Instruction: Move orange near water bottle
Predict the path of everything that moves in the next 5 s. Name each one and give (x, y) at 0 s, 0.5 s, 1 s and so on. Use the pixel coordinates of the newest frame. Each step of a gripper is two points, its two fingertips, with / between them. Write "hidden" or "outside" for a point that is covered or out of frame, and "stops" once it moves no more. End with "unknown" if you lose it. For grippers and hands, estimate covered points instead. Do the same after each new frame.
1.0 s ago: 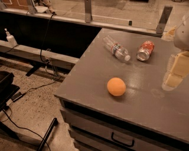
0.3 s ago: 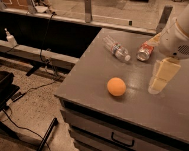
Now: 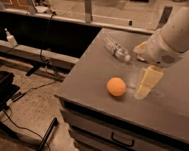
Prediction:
orange: (116, 87) (116, 87) (116, 87) (117, 88) (119, 86) (124, 78) (129, 70) (132, 64) (132, 63) (130, 64) (128, 64)
robot gripper: (139, 97)/(134, 50) (123, 102)/(119, 60) (110, 99)/(108, 77) (110, 96)/(109, 79) (111, 94)/(110, 78) (116, 85)/(116, 69) (121, 76)/(123, 61) (124, 69)/(127, 55) (123, 68)/(127, 55) (122, 72)/(128, 51) (123, 80)/(134, 41)

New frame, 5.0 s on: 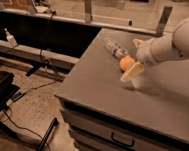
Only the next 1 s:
robot gripper: (123, 80)/(134, 41) (130, 75)/(142, 37) (141, 70)/(152, 33)

